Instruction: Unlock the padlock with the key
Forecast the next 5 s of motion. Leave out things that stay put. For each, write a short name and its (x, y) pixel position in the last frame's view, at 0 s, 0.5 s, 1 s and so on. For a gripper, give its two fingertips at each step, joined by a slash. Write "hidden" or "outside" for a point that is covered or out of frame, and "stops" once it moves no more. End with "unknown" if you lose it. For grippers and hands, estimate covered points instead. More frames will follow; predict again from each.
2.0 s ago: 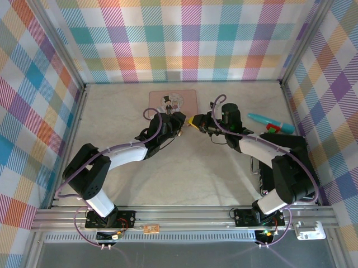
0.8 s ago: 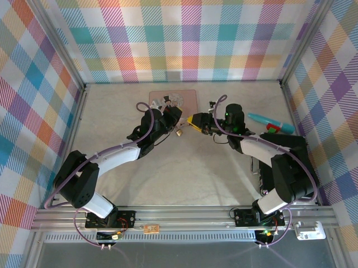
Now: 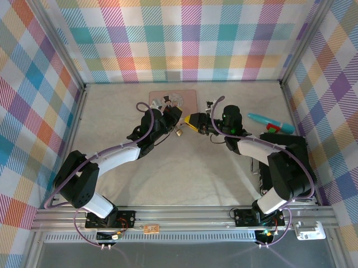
small metal key: (184, 123) (182, 123) (183, 123) (183, 123) (195, 126) (204, 128) (205, 130) (205, 129) (203, 131) (201, 133) (196, 134)
robot's left gripper: (180, 109)/(180, 109) (180, 109)/(180, 109) (179, 111)/(179, 111) (176, 118)/(179, 112) (169, 126)/(176, 119) (173, 134)/(183, 130) (175, 131)/(183, 128) (176, 131)/(183, 128) (179, 128)/(181, 127) (177, 130)/(179, 128) (181, 123)/(182, 122)
robot's right gripper: (185, 119)/(187, 122) (184, 121)/(185, 122) (184, 121)/(184, 121) (184, 121)/(184, 121) (196, 125)/(196, 125) (207, 130)/(208, 130) (209, 133)/(209, 133) (208, 131)/(208, 131) (206, 132)/(207, 132) (204, 134)/(204, 134) (197, 136)/(197, 136)

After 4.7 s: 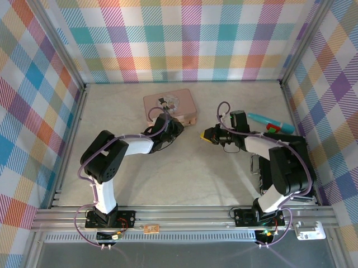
pink tin box: (170, 108) (174, 105) (177, 106) (178, 108) (178, 108) (178, 108) (178, 108) (177, 108) (177, 108) (178, 109) (172, 113)
small metal key: (201, 135) (194, 133) (191, 131) (191, 128) (190, 126) (191, 127) (191, 128) (190, 126) (190, 125) (190, 125) (190, 128)
robot's left gripper: (180, 127)/(181, 126) (184, 119)/(184, 118) (186, 117)/(186, 116) (186, 119)/(186, 118) (185, 120)/(186, 119) (185, 120)/(186, 119) (186, 121)/(186, 119) (186, 121)/(186, 119) (184, 119)/(185, 118) (189, 121)/(189, 120) (179, 125)/(180, 124)
robot's right gripper: (202, 136)/(202, 136) (193, 136)/(193, 136) (192, 131)/(193, 132) (192, 129)/(192, 129) (192, 126)/(192, 126) (193, 129)/(193, 129) (191, 130)/(191, 130) (191, 129)/(191, 129) (190, 127)/(190, 127) (191, 123)/(191, 123) (193, 131)/(193, 131)

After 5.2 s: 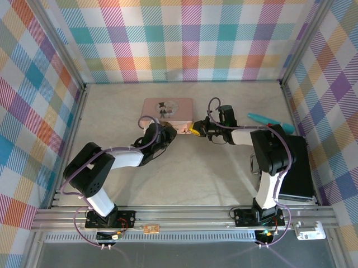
small metal key: (189, 128) (193, 129) (198, 135) (201, 138) (199, 136) (197, 134) (197, 134) (199, 131) (198, 130) (196, 131) (194, 131)
robot's left gripper: (174, 131)/(175, 130) (177, 136)/(178, 135) (181, 134)/(187, 128) (183, 146)/(189, 138) (188, 139)/(191, 133) (192, 137)/(194, 131) (193, 133)/(193, 133) (186, 125)/(186, 125) (193, 124)/(193, 124) (193, 127)/(193, 127) (193, 128)/(193, 128)
robot's right gripper: (191, 128)/(191, 129) (192, 126)/(192, 126) (202, 133)/(202, 133) (203, 136)/(203, 136) (201, 137)/(201, 138) (198, 133)/(199, 133) (198, 133)/(198, 134) (198, 129)/(202, 132) (197, 131)/(199, 132) (198, 131)/(202, 132) (194, 132)/(195, 132)

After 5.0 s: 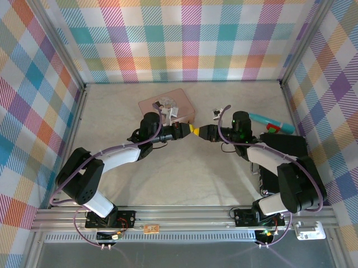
pink tin box: (167, 112) (167, 112) (167, 112) (167, 112) (167, 112) (167, 111) (166, 111) (169, 109) (171, 106) stops
small brass padlock: hidden hidden (180, 132) hidden hidden hidden hidden (184, 120) (184, 119) stops
small metal key: (194, 131) (194, 131) (196, 135) (198, 135) (201, 136) (201, 136) (202, 135) (201, 135) (199, 133) (196, 131) (194, 130)
robot's left gripper: (193, 128)/(193, 128) (193, 127)/(193, 127) (173, 131)/(182, 127) (174, 136)/(185, 133) (176, 133)/(184, 130) (178, 130)/(180, 129) (180, 131)/(182, 130) (186, 128)/(187, 127) (189, 124)/(190, 123) stops
robot's right gripper: (194, 132)/(195, 132) (195, 131)/(195, 131) (197, 134)/(197, 134) (201, 136)/(201, 136) (205, 136)/(205, 136) (204, 137)/(205, 137) (205, 137)/(205, 137) (205, 136)/(205, 136) (200, 136)/(200, 136) (198, 132)/(198, 132) (196, 130)/(196, 130)

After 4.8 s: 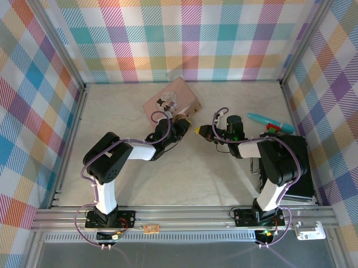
small brass padlock: (184, 117) (183, 117) (182, 117) (181, 117) (181, 117) (180, 118) (180, 118) (181, 116) (181, 112) (183, 107) (182, 113)
small metal key: (195, 130) (193, 130) (192, 130) (191, 130) (190, 130) (190, 130) (188, 128) (188, 125) (189, 122) (190, 116) (187, 119)
robot's left gripper: (189, 123)/(190, 122) (189, 124)/(190, 123) (187, 123)/(188, 122) (187, 123)/(188, 122) (185, 123)/(186, 122) (186, 124)/(186, 123) (184, 124)/(184, 122) (186, 123)/(186, 122) (185, 117)/(186, 116) (187, 112)/(188, 111) (184, 116)/(185, 115)
robot's right gripper: (196, 130)/(196, 130) (195, 130)/(195, 130) (193, 129)/(193, 129) (193, 130)/(193, 130) (191, 130)/(191, 130) (192, 130)/(192, 131) (189, 129)/(189, 129) (189, 127)/(189, 127) (189, 122)/(189, 122) (192, 117)/(191, 117) (187, 119)/(187, 121)

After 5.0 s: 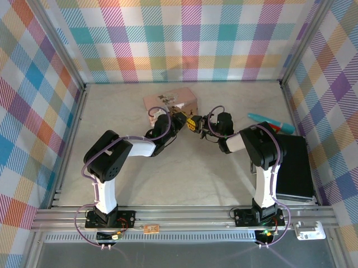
pink tin box: (171, 107) (173, 108) (175, 110) (177, 112) (177, 112) (176, 112) (174, 112) (171, 113) (170, 113) (170, 112) (167, 113)
small brass padlock: (182, 113) (183, 121) (185, 130) (187, 138) hidden hidden hidden hidden hidden hidden (170, 133)
small metal key: (187, 119) (189, 126) (191, 133) (192, 140) hidden hidden hidden hidden hidden hidden hidden
robot's left gripper: (184, 116)/(185, 115) (188, 124)/(189, 123) (186, 135)/(189, 134) (171, 134)/(180, 127) (152, 132)/(160, 124) (147, 134)/(155, 125) (152, 130)/(158, 123) (162, 131)/(166, 126) (167, 131)/(170, 127) (170, 129)/(170, 129) (165, 131)/(165, 131)
robot's right gripper: (187, 119)/(187, 121) (191, 128)/(192, 134) (199, 129)/(206, 132) (193, 139)/(202, 137) (179, 143)/(188, 137) (184, 142)/(189, 137) (185, 139)/(186, 138) (179, 137)/(179, 135) (175, 137)/(175, 136) (175, 139)/(176, 138) (175, 126)/(181, 122)

